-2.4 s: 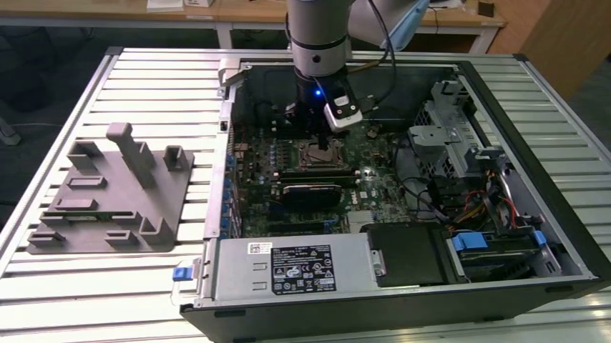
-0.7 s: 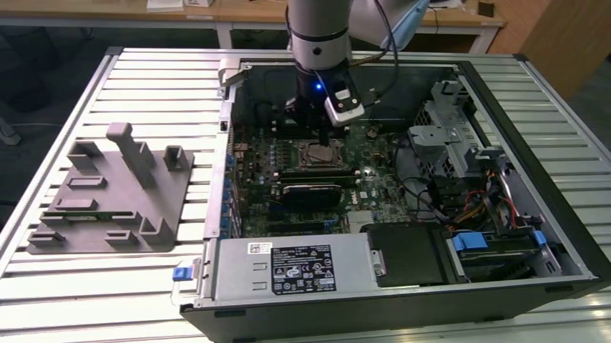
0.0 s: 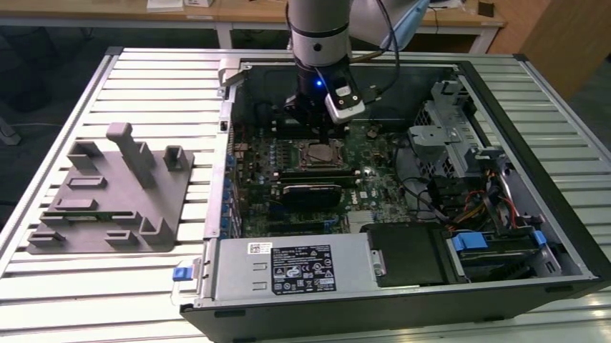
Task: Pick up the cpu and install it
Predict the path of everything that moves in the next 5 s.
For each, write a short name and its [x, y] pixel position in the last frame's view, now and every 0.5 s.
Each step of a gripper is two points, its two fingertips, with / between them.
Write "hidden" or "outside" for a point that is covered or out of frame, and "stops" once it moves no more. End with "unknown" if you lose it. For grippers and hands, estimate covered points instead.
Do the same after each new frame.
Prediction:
gripper: [324, 141]/[324, 141] [324, 142]/[324, 142] [324, 145]/[324, 145] [325, 147]/[324, 147] [325, 151]/[325, 151] [326, 156]/[325, 156] [326, 159]/[326, 159] [326, 161]/[325, 161] [324, 161]/[323, 161] stops

